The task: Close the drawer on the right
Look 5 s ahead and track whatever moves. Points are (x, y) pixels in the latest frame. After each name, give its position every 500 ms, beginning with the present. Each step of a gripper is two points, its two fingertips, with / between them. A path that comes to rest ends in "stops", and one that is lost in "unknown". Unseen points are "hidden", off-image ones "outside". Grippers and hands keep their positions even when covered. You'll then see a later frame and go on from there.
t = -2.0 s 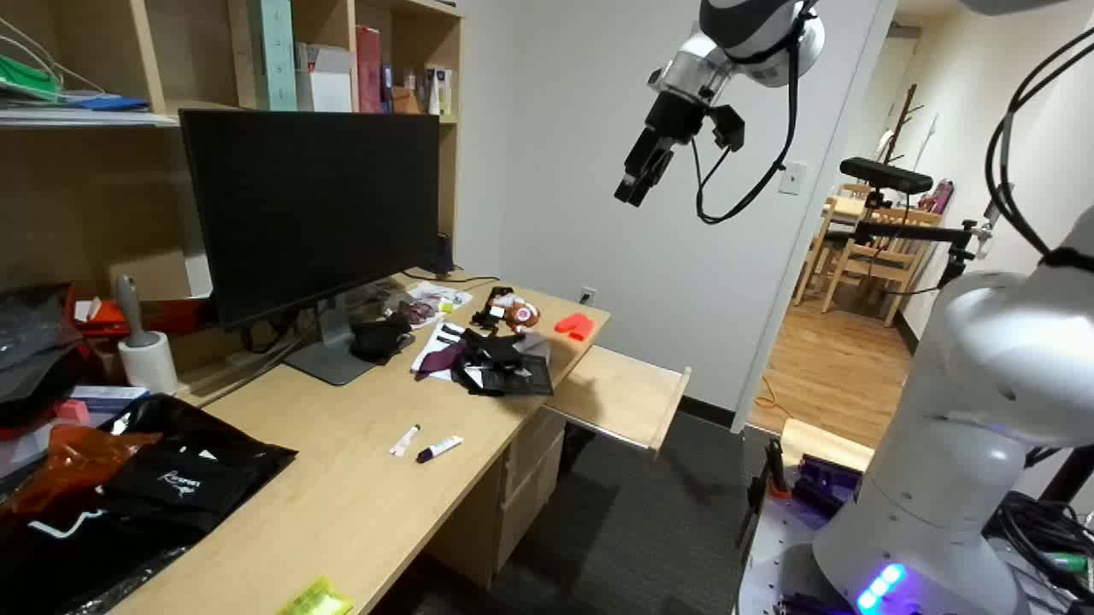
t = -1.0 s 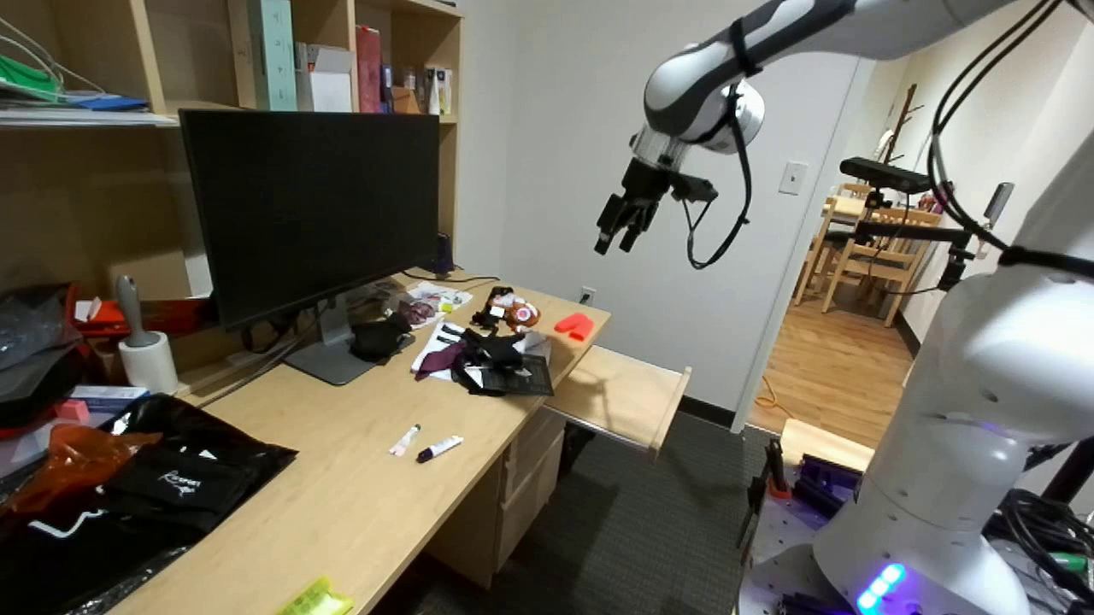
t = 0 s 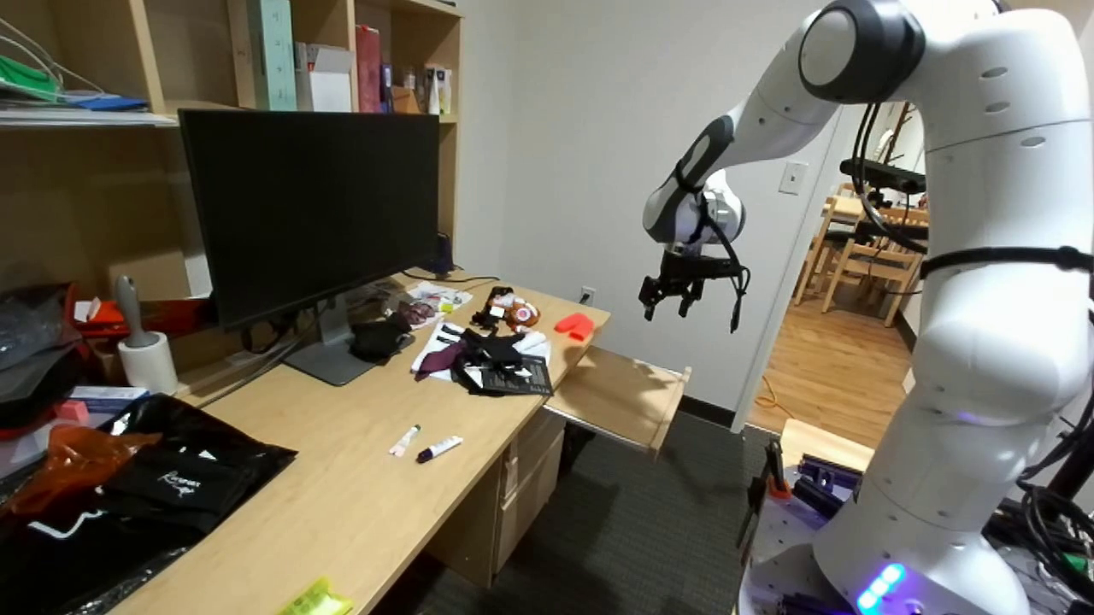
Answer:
light wooden drawer: (615, 396) (615, 396) (615, 396) (613, 395) (606, 393) (598, 391) (583, 385) (560, 376) (540, 369) stops
gripper: (682, 316)/(650, 319) (690, 333)/(656, 331) (735, 383)/(699, 375) (737, 410)/(702, 398) (726, 424)/(691, 412) (708, 421)/(675, 407) (680, 413)/(649, 399) (651, 409)/(621, 396) (642, 404)/(613, 392) stops

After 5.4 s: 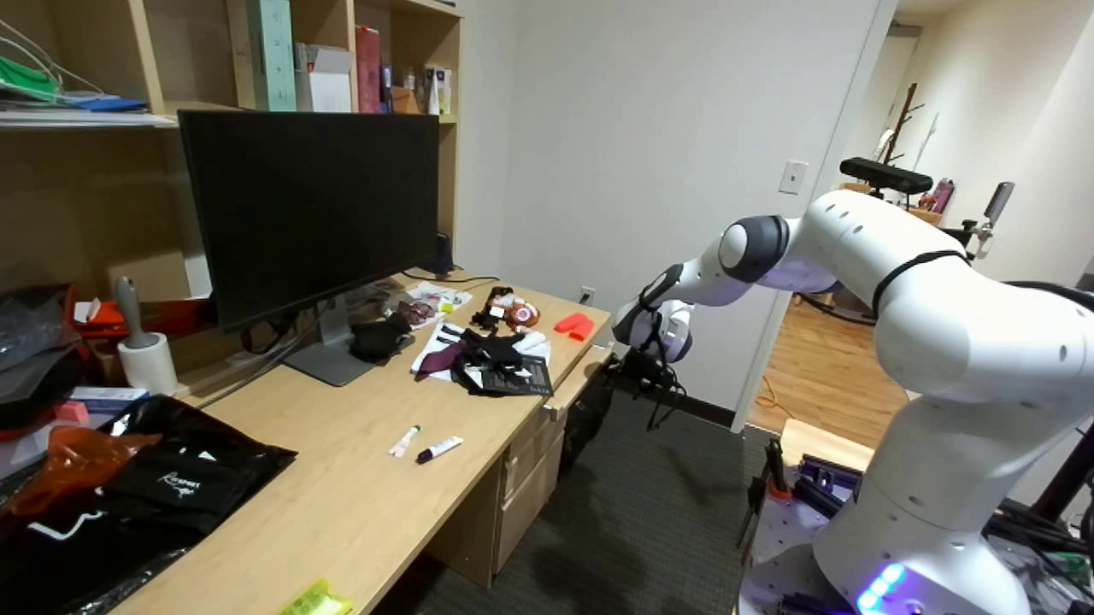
gripper: (634, 397)/(606, 385) (630, 385)/(603, 371) (617, 382)/(590, 368) (614, 388)/(586, 376) (639, 396)/(612, 392) (650, 386)/(627, 387) (653, 375)/(631, 375) (644, 378)/(622, 380) (612, 345)/(595, 354) (578, 324)/(563, 335) (567, 317)/(549, 334)

